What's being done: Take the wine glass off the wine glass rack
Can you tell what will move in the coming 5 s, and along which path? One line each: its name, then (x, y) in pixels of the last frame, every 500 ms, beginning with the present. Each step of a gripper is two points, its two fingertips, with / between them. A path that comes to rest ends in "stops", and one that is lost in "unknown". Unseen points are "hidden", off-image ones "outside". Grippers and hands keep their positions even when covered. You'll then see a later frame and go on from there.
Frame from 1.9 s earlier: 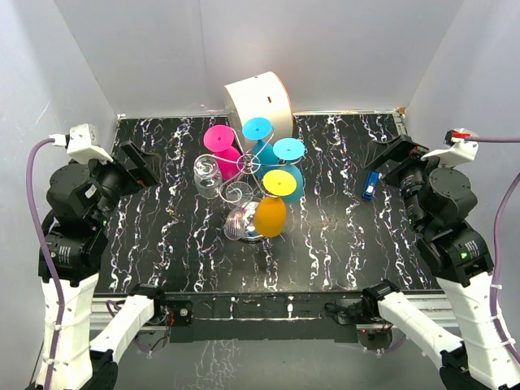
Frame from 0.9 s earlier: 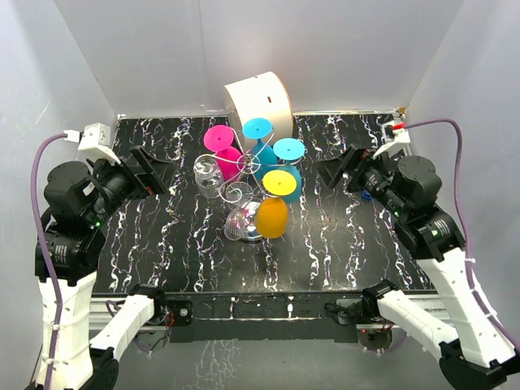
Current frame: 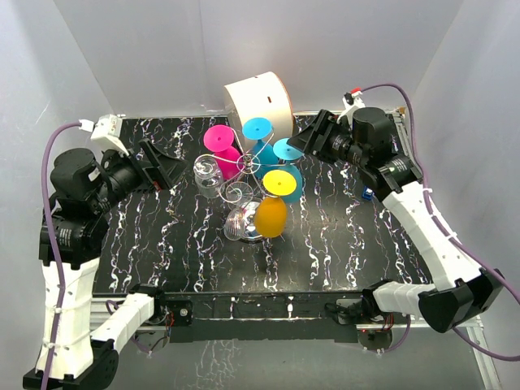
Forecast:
blue plastic wine glass: (289, 171) (290, 169) (288, 171) (291, 171) (293, 172) (295, 175) (296, 176) (293, 172) (287, 167) (283, 156) (303, 132)
robot's left gripper: (161, 165)/(187, 161) (159, 167)/(185, 164) (158, 169)/(184, 166) (157, 170)/(183, 166) (157, 171)/(184, 166) (159, 171)/(185, 166) (161, 172)/(186, 167) (162, 172)/(187, 167) (162, 172)/(187, 167) (161, 173)/(186, 167) (157, 174)/(183, 169)
robot's right gripper: (290, 141)/(304, 146) (289, 135)/(296, 139) (291, 138)/(294, 141) (295, 141)/(297, 142) (300, 141)/(301, 142) (303, 146)/(303, 147) (300, 148)/(301, 149) (297, 144)/(297, 145) (287, 141)/(288, 142) (284, 129)/(284, 129) (307, 109)/(307, 109)

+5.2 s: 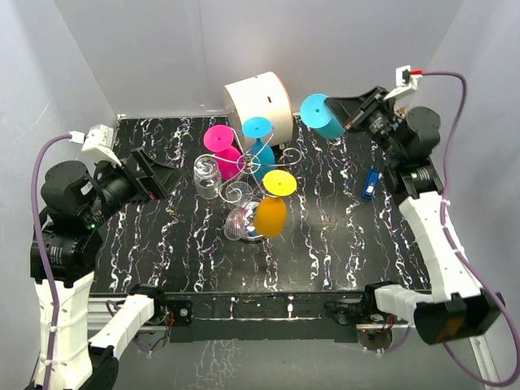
blue plastic wine glass: (323, 116) (311, 73) (246, 110) (232, 143) (217, 176) (219, 199) (217, 207) (213, 212) (191, 175) (165, 123) (150, 99)
robot's left gripper: (156, 174)/(183, 169) (169, 146)/(189, 138) (180, 130)/(192, 121) (176, 129)/(189, 121) (173, 148)/(187, 141) (189, 181)/(198, 177) (198, 196)/(201, 194) (196, 208)/(196, 207) (187, 192)/(187, 192) (130, 97)/(131, 97) (130, 106)/(131, 105)
robot's right gripper: (327, 98)/(328, 98) (305, 95)/(306, 93) (256, 158)/(256, 156) (251, 197)/(251, 195) (239, 227)/(238, 226) (246, 247)/(245, 246) (244, 250)/(243, 249) (244, 250)/(238, 243) (259, 249)/(261, 204) (278, 139)/(320, 120) (323, 90)/(368, 95)

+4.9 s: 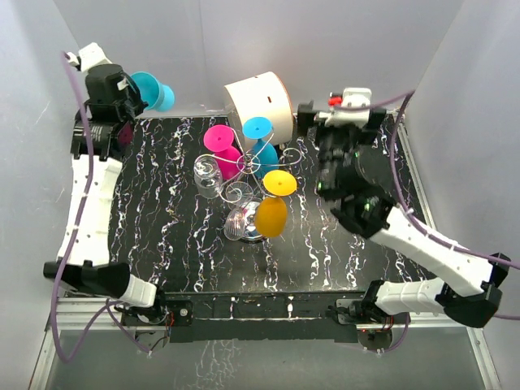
blue plastic wine glass: (149, 92) (151, 147) (157, 164) stops
robot's left gripper: (128, 98)/(129, 97) (132, 148)/(133, 148) (139, 162)/(140, 162) (140, 162)/(140, 162) (133, 164)/(145, 159) (115, 149)/(141, 137) (136, 170)/(163, 160) (151, 190)/(177, 181) stops
robot's right gripper: (314, 100)/(360, 103) (326, 100)/(359, 106) (318, 145)/(346, 154) (322, 138)/(349, 151) (321, 140)/(348, 153) (319, 141)/(347, 148) (313, 149)/(333, 157) (297, 166)/(305, 176) (282, 176)/(285, 182) (281, 177)/(283, 180) (284, 176)/(285, 177)

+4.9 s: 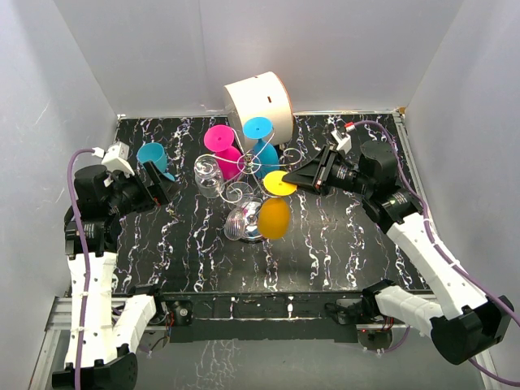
yellow plastic wine glass: (276, 205) (280, 200) (279, 199) (276, 201) (269, 204) (270, 192) (283, 191) (311, 186) (338, 157) (321, 117) (302, 118)
robot's left gripper: (154, 193)/(179, 185) (155, 194)/(180, 186) (155, 194)/(180, 186) (155, 194)/(180, 186) (155, 194)/(180, 186) (154, 197)/(180, 189) (154, 197)/(180, 189) (151, 197)/(178, 189) (145, 179)/(170, 167) (155, 120)/(169, 109) (172, 106)/(177, 94)
robot's right gripper: (284, 177)/(284, 178) (284, 175)/(285, 176) (282, 176)/(283, 176) (280, 179)/(280, 179) (271, 181)/(271, 182) (272, 168)/(272, 169) (288, 165)/(289, 166) (314, 166)/(314, 167) (333, 172)/(335, 171) (299, 162)/(299, 161) (309, 156)/(309, 155)

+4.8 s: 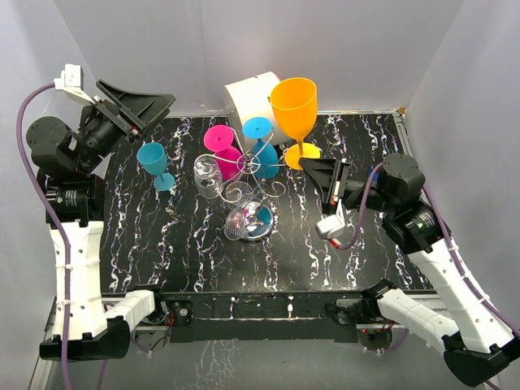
yellow plastic wine glass: (296, 119) (314, 117) (319, 121) (320, 121) (318, 123) (316, 124) (313, 126) (255, 92) (194, 73) (175, 66) (132, 102)
robot's left gripper: (167, 108)/(172, 95) (199, 93)/(210, 81) (274, 108)/(296, 104) (283, 108)/(299, 106) (290, 111)/(301, 109) (294, 111)/(297, 110) (290, 110)/(291, 110) (236, 69)/(237, 68) (165, 72)/(166, 71) (152, 64)/(154, 64) (97, 91)/(98, 90)
robot's right gripper: (298, 163)/(298, 162) (325, 155)/(324, 154) (327, 161)/(327, 160) (328, 161)/(328, 160) (325, 162)/(324, 161) (323, 162)/(322, 161) (320, 165)/(314, 156) (308, 165)/(322, 133) (346, 98)/(386, 104) (329, 115)/(366, 120) (324, 114)/(361, 118)

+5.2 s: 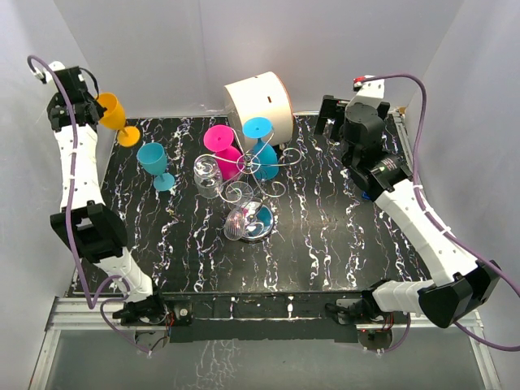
yellow plastic wine glass: (115, 117) (128, 162) (130, 166) (128, 165) (130, 170) stops
robot's left gripper: (92, 115)/(93, 114) (105, 158)/(106, 158) (108, 163)/(108, 162) (107, 163)/(107, 163) (101, 170)/(112, 161) (75, 159)/(101, 139) (113, 166)/(140, 150) (132, 172)/(156, 159) (137, 175)/(162, 163) (142, 179)/(168, 168) (139, 179)/(167, 169)
robot's right gripper: (325, 113)/(361, 118) (322, 109)/(357, 114) (320, 109)/(355, 114) (319, 110)/(354, 114) (317, 110)/(353, 114) (316, 119)/(351, 123) (301, 133)/(330, 136) (281, 126)/(305, 132) (273, 113)/(289, 117) (262, 112)/(276, 117) (258, 117)/(265, 121)

